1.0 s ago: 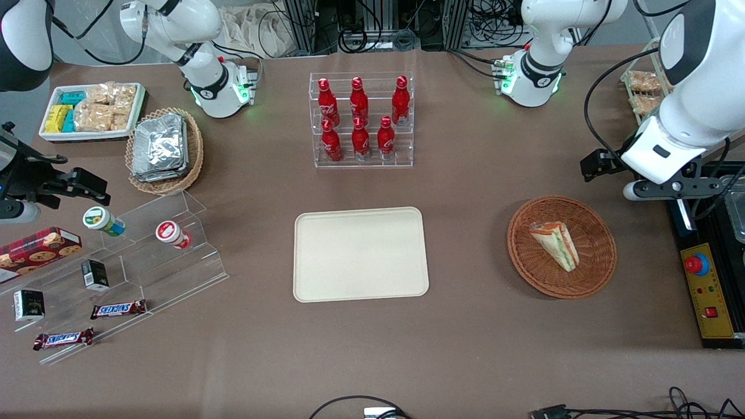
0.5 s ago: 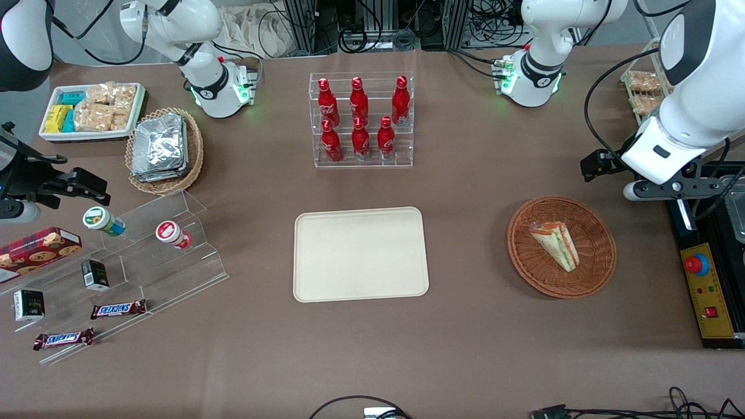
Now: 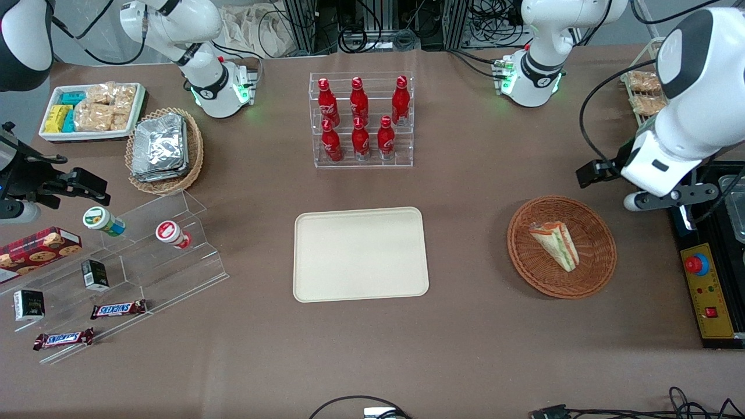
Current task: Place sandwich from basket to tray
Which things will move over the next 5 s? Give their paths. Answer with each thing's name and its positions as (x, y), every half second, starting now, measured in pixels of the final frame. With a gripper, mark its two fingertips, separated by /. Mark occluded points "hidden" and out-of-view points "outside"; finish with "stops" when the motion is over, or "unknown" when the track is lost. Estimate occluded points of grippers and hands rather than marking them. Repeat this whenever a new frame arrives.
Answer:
wrapped triangular sandwich: (556, 244) (556, 244) (556, 244) (556, 244) (557, 245) (559, 249) (551, 243) (493, 240) (436, 246) hidden hidden
gripper: (582, 184)/(625, 177) (555, 209)/(587, 192) (555, 239)/(582, 221) (546, 250)/(572, 232) (541, 250)/(561, 235) (551, 248)/(561, 243) (549, 237)/(557, 237) (494, 238)/(502, 238) (430, 246)/(437, 245) (402, 245)/(409, 245) (407, 248)/(414, 248)

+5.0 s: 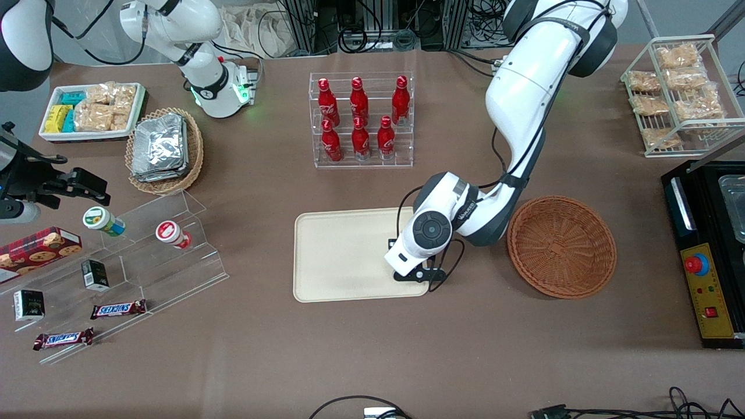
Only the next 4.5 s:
gripper: (407, 248)/(414, 248) (407, 248)/(414, 248) (397, 246)/(419, 246) (393, 249)/(425, 249) (433, 240)/(471, 236) (505, 203)/(550, 200) (572, 184)/(620, 183) (592, 182)/(638, 179) stops

